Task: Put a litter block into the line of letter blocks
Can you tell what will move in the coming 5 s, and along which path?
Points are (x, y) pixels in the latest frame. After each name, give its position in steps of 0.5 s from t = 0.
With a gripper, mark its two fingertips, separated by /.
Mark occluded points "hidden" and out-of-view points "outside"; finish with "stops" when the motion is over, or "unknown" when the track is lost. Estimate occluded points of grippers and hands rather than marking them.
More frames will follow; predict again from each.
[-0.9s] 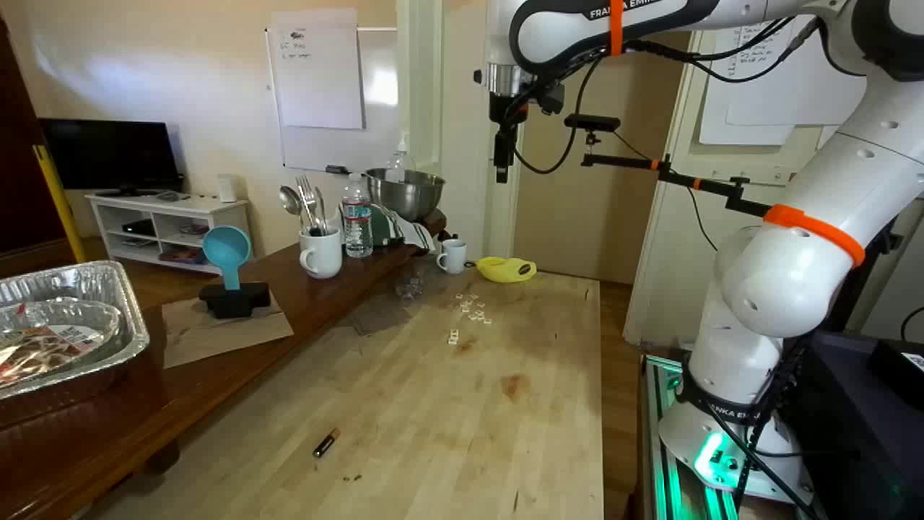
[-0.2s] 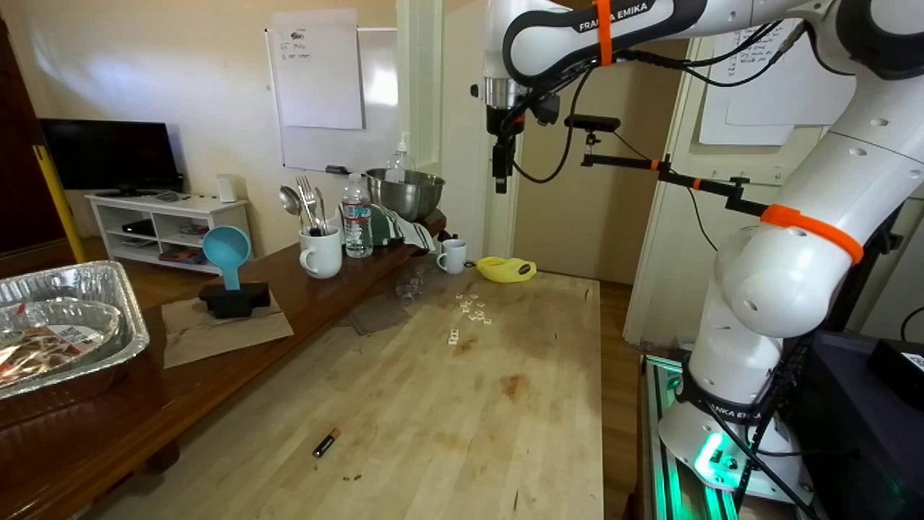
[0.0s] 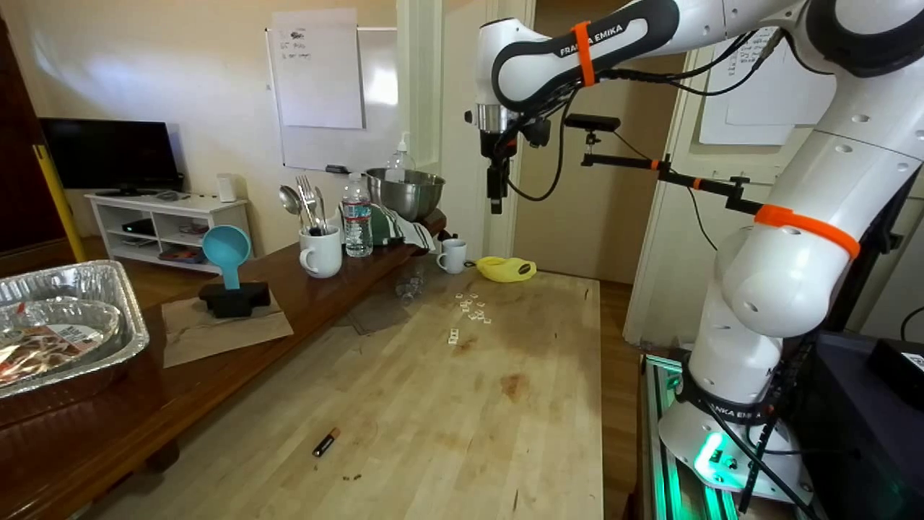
gripper: (503, 197)/(499, 213) (482, 236)/(479, 248) (484, 253)/(481, 265) (483, 261)/(479, 273) (474, 281)/(471, 292) (473, 295)/(472, 297) (468, 300)/(468, 300) (466, 305)/(466, 306) (464, 308)/(464, 308) (460, 310)/(460, 310) (457, 314)/(457, 314)

